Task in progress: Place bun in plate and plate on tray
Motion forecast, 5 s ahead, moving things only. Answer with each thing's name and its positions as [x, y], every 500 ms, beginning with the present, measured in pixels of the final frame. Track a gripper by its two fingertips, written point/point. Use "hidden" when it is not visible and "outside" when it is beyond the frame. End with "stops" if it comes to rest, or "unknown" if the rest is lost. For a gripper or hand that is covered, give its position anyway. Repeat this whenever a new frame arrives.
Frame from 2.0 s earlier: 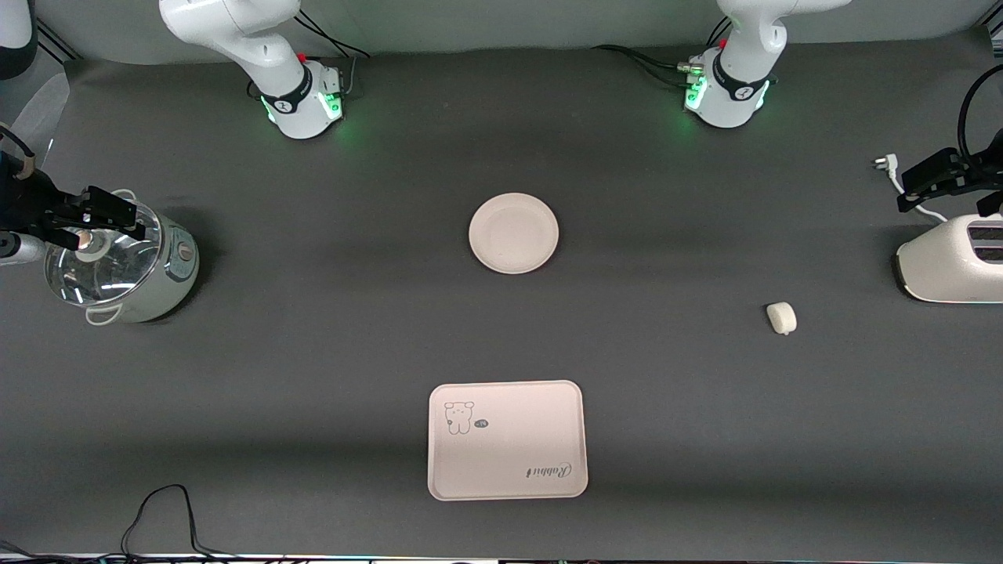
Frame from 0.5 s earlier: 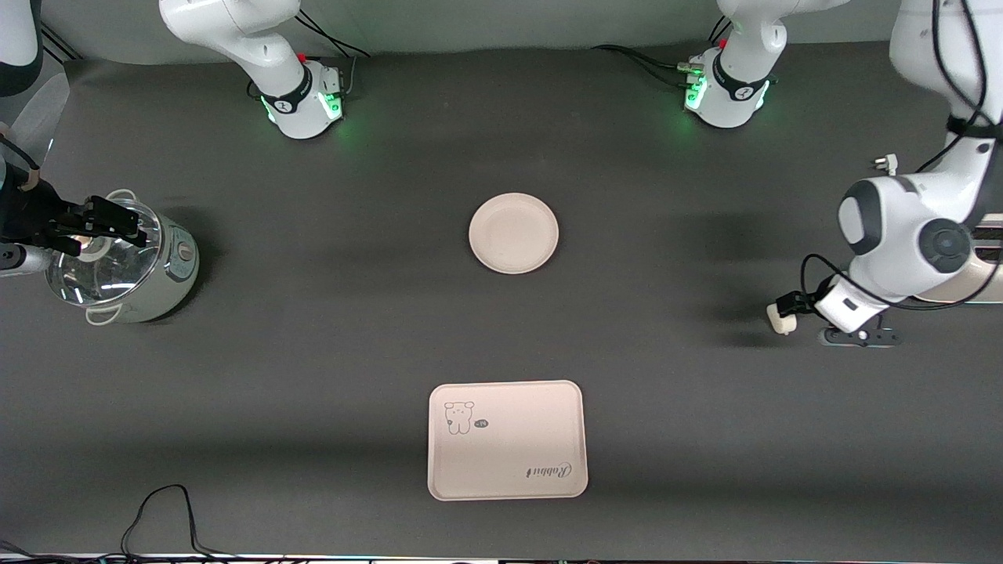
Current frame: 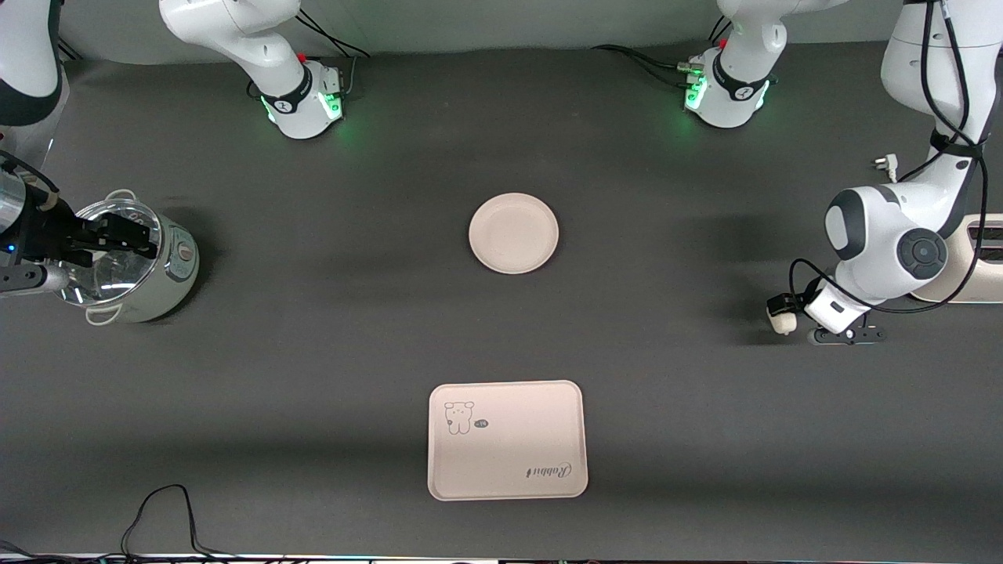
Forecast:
white bun: [782, 318] [782, 318] [776, 316] hidden hidden hidden hidden hidden hidden [509, 229] [509, 229]
robot's left gripper: [772, 314]/[813, 313] [758, 321]/[789, 319] [765, 321]/[779, 321] [737, 288]/[753, 286] [618, 226]/[635, 223] [507, 212]/[522, 209] [497, 226]/[510, 223] [496, 231]/[513, 227] [494, 233]/[517, 228] [487, 222]/[528, 213] [562, 246]/[610, 231]
robot's right gripper: [94, 261]/[153, 253] [97, 276]/[156, 269] [116, 298]/[172, 291] [182, 338]/[234, 336] [220, 334]/[267, 332] [219, 291]/[266, 290] [240, 306]/[286, 304] [247, 309]/[293, 306] [249, 307]/[295, 305] [251, 306]/[297, 303] [285, 294]/[329, 290]

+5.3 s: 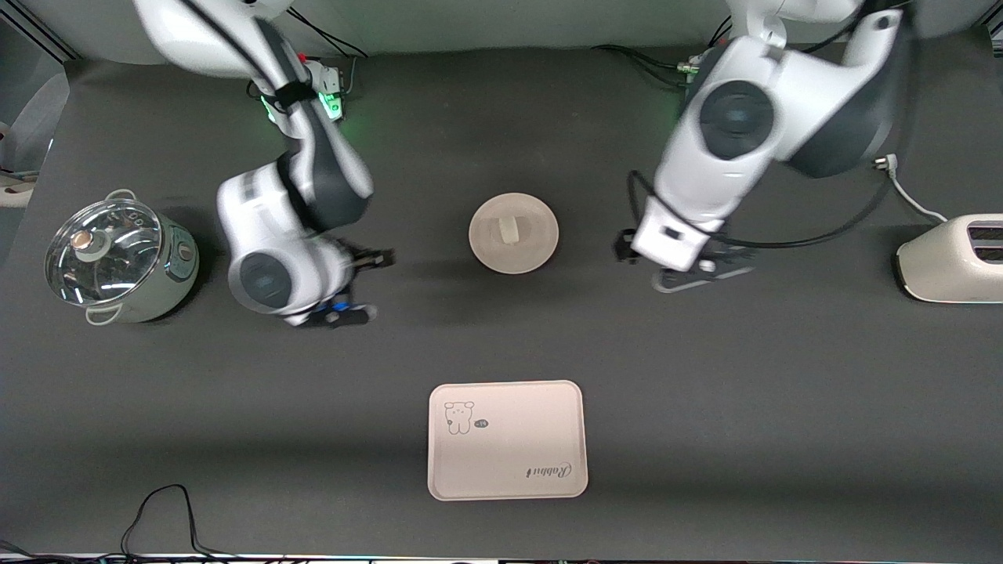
robot's left gripper: [632, 258]/[686, 243] [790, 272]/[850, 259] [848, 252]/[913, 244] [836, 235]/[899, 229] [854, 233]/[917, 226] [853, 233]/[917, 226] [866, 233]/[930, 225] [880, 221]/[948, 213] stops
robot's right gripper: [335, 259]/[382, 256] [427, 217]/[471, 217] [472, 214]/[512, 218] [491, 216]/[527, 221] [500, 219]/[521, 223] [509, 221]/[513, 222] [496, 218]/[525, 223] [478, 220]/[517, 224] [457, 237]/[496, 231] [453, 234]/[488, 227] [470, 232]/[476, 231]

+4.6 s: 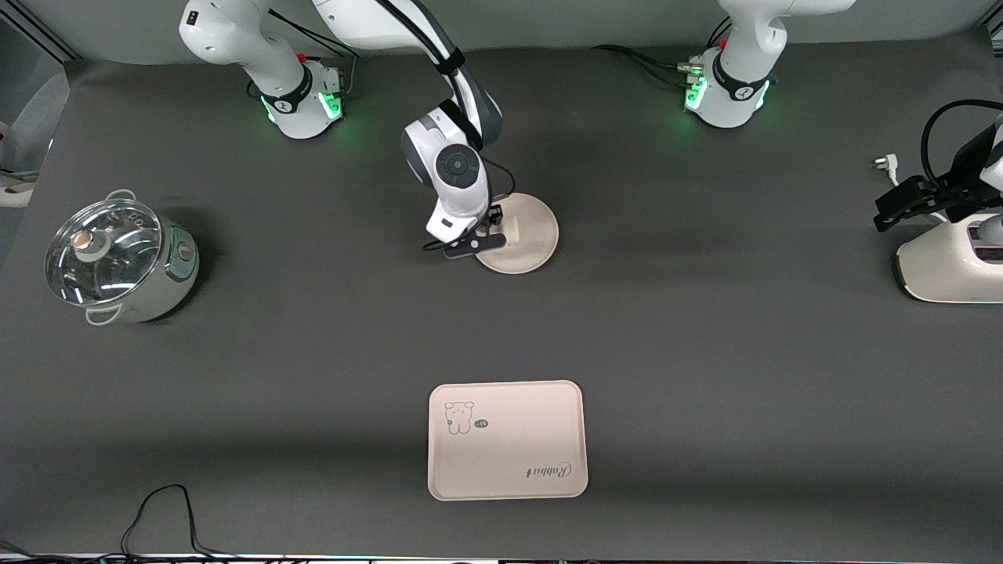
white bun: [509, 229] [511, 221] [496, 227] [446, 281] [443, 352] [474, 404] [490, 428] [497, 440] stops
round pale plate: [514, 233] [514, 224] [497, 230] [447, 287] [441, 361] [470, 416] [484, 442] stops
robot's right gripper: [457, 235]/[485, 229] [472, 231]/[476, 230] [453, 231]/[455, 231] [393, 277]/[395, 277] [381, 360]/[384, 360] [416, 409]/[418, 409] [444, 424]/[446, 424] [445, 423]/[452, 427] [439, 410]/[467, 421] [337, 408]/[385, 415] [202, 360]/[256, 363]

